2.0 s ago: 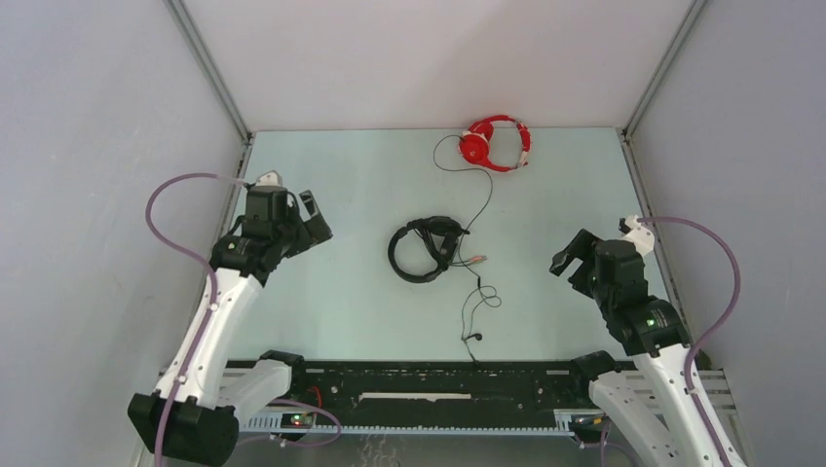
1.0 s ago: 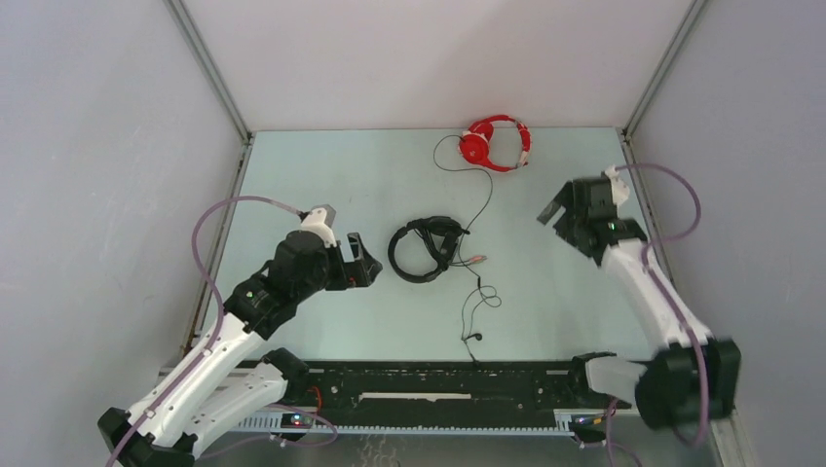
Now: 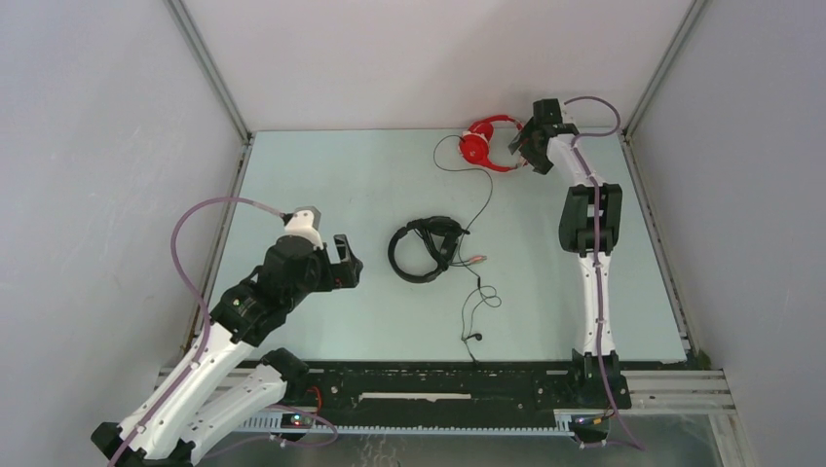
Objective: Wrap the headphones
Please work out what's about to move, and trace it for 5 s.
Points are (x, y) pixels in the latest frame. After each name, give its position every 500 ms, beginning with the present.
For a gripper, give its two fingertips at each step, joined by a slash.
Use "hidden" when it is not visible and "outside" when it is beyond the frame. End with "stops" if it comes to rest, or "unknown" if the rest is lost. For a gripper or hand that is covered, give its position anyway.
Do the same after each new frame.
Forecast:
red headphones with cable: (494, 143) (493, 143) (529, 144) (533, 252) (507, 280) (519, 295) (529, 288) (527, 281) (520, 260) (494, 266) (490, 293)
robot's left gripper: (323, 265)/(360, 263) (321, 266)/(358, 263) (338, 263)/(373, 264) (348, 239)/(383, 244) (347, 238)/(383, 245) (367, 243)/(399, 252) (372, 247)/(404, 256) (377, 248)/(409, 257) (384, 254)/(415, 264) (415, 207)/(446, 236) (433, 234)/(458, 264)
robot's right gripper: (516, 153)/(536, 168) (524, 162)/(524, 162) (571, 164)/(571, 164) (582, 247)/(582, 247) (547, 253)/(547, 253) (548, 262)/(555, 258) (562, 238)/(595, 246) (554, 293)/(574, 313) (556, 275)/(556, 275) (525, 242)/(525, 242) (517, 267)/(517, 267)

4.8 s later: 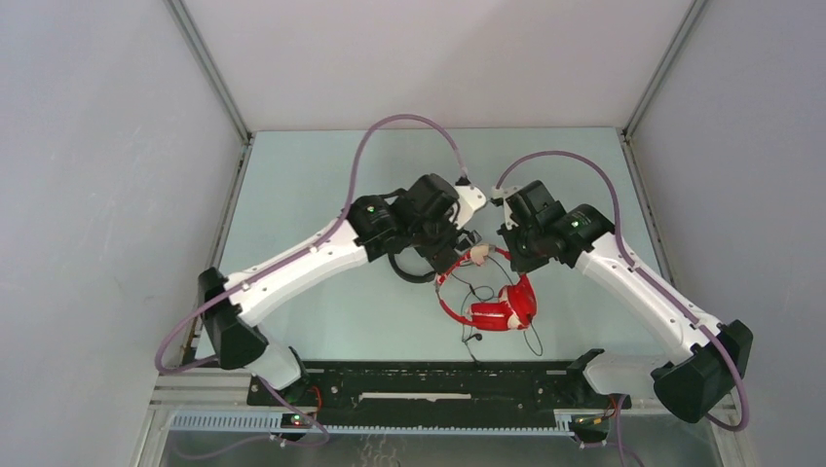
red headphones with cable: (490, 293) (489, 293) (487, 293) (486, 293) (485, 292) (471, 276) (426, 231) (377, 185) (373, 187) (372, 184) (370, 178)
robot's left gripper: (427, 227)/(453, 258) (438, 246)/(462, 271) (446, 251)/(463, 268) (445, 249)/(463, 267) (444, 257)/(456, 268) (450, 260)/(450, 260) (378, 206)/(378, 206) (339, 191)/(339, 191) (345, 191)/(345, 191) (346, 189)/(346, 189) (346, 183)/(346, 183)
robot's right gripper: (517, 266)/(517, 266) (516, 266)/(516, 266) (515, 265)/(515, 265) (512, 266)/(512, 266) (513, 266)/(513, 266) (508, 266)/(518, 261) (520, 265)/(548, 246) (482, 273)/(504, 258) (435, 261)/(459, 243) (448, 266)/(470, 248) (467, 289)/(484, 265)

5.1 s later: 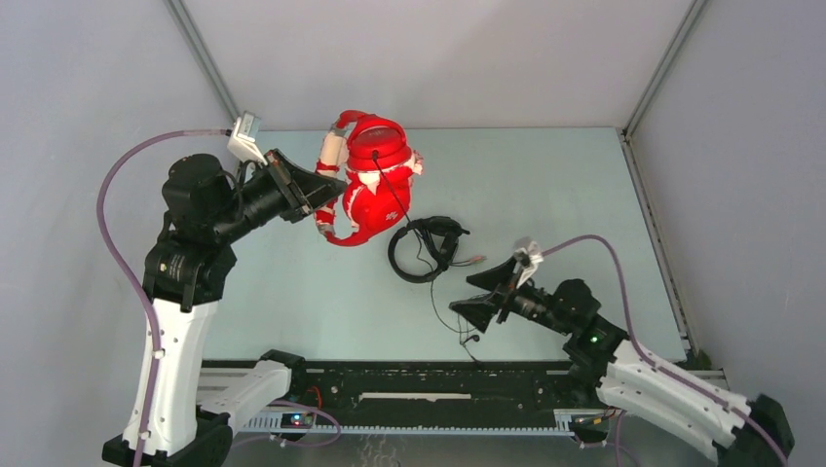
red headphones with cable: (369, 177) (369, 174) (369, 170) (372, 165) (361, 199) (370, 287) (418, 323) (424, 307) (425, 271) (430, 246) (447, 236)
robot's left gripper: (346, 183)/(346, 183) (347, 181)/(347, 181) (357, 179)/(357, 179) (371, 188)/(371, 188) (393, 188)/(393, 188) (398, 265)/(398, 265) (412, 291)/(412, 291) (393, 273)/(393, 273) (379, 247)/(379, 247) (386, 238)/(386, 238) (402, 238)/(402, 238)
robot's right gripper: (451, 303)/(466, 279) (419, 319)/(430, 293) (418, 292)/(418, 292) (443, 279)/(443, 279) (408, 312)/(408, 312) (427, 267)/(427, 267) (477, 244)/(477, 244) (495, 246)/(495, 246) (481, 262)/(481, 262) (442, 281)/(442, 281) (425, 291)/(425, 291)

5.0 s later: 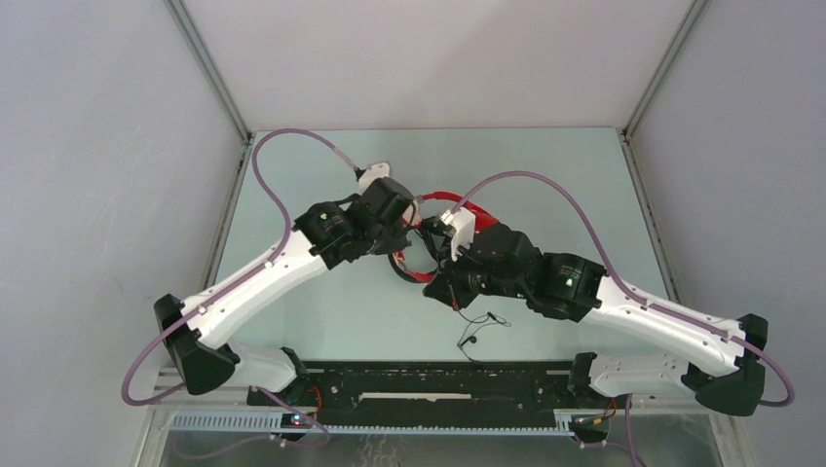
red headphones with cable: (447, 237) (447, 223) (450, 214) (456, 205) (451, 191) (435, 186) (437, 213) (426, 262) (426, 310) (430, 316) (433, 274)
robot's left gripper: (402, 238)/(402, 238) (404, 230)/(404, 230) (407, 219)/(407, 219) (422, 212)/(422, 212) (427, 203)/(427, 203) (425, 202)/(425, 202) (416, 220)/(416, 220) (393, 242)/(393, 242) (406, 274)/(406, 274) (404, 279)/(404, 279) (387, 246)/(387, 246)
robot's right gripper: (425, 292)/(425, 292) (431, 294)/(431, 294) (430, 306)/(430, 306) (454, 292)/(454, 292) (449, 283)/(450, 282) (448, 301)/(449, 300) (476, 279)/(476, 279) (506, 271)/(506, 271) (484, 264)/(484, 264) (496, 239)/(496, 239) (479, 267)/(479, 267)

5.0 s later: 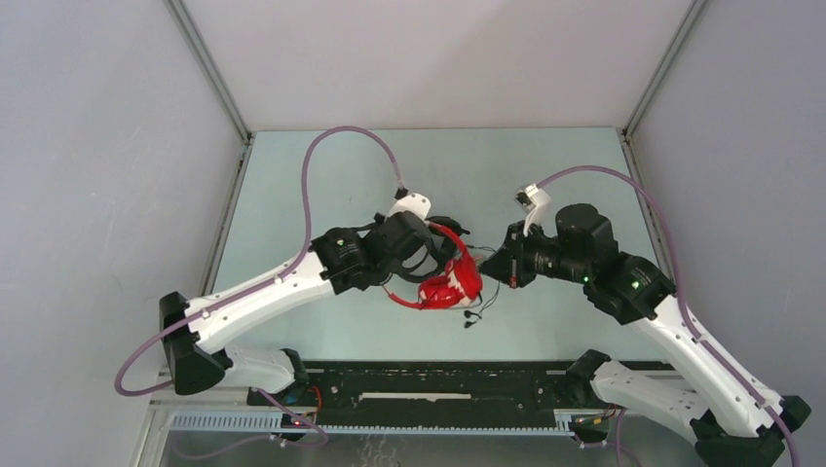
red headphones with cable: (434, 271) (439, 250) (442, 233) (449, 219) (453, 207) (454, 202) (456, 201) (457, 202) (464, 204) stops
robot's left gripper: (387, 245)/(387, 245) (386, 239)/(386, 239) (397, 234)/(397, 234) (394, 225)/(394, 225) (394, 214)/(394, 214) (396, 210)/(396, 210) (399, 206)/(399, 206) (400, 206)/(400, 206) (409, 206)/(409, 206) stops
robot's right gripper: (479, 267)/(479, 267) (461, 278)/(461, 278) (445, 277)/(445, 277) (439, 297)/(455, 291) (468, 302)/(484, 301) (489, 294)/(492, 313) (481, 283)/(476, 306) (465, 275)/(461, 297) (468, 268)/(462, 290) stops

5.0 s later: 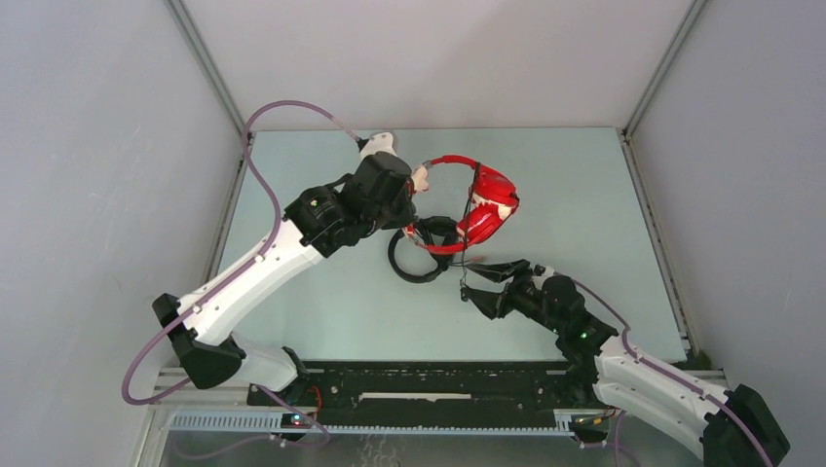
red headphones with cable: (466, 204) (470, 206) (470, 206) (469, 204) (471, 206) (469, 205) (472, 206) (471, 205) (475, 211) (473, 249) (466, 258)
robot's left gripper: (412, 207)/(412, 207) (415, 209)/(415, 209) (414, 208)/(414, 208) (415, 207)/(415, 207) (416, 208)/(416, 208) (415, 208)/(415, 208) (417, 208)/(417, 208) (416, 203)/(416, 203) (420, 208)/(420, 208) (429, 237)/(429, 237) (432, 247)/(432, 247)
robot's right gripper: (468, 265)/(462, 287) (461, 261)/(456, 282) (460, 262)/(455, 287) (460, 260)/(453, 291) (457, 272)/(456, 276) (460, 270)/(459, 275) (456, 264)/(453, 282) (450, 275)/(450, 277) (460, 268)/(460, 271) (484, 240)/(483, 243) (510, 249)/(510, 252)

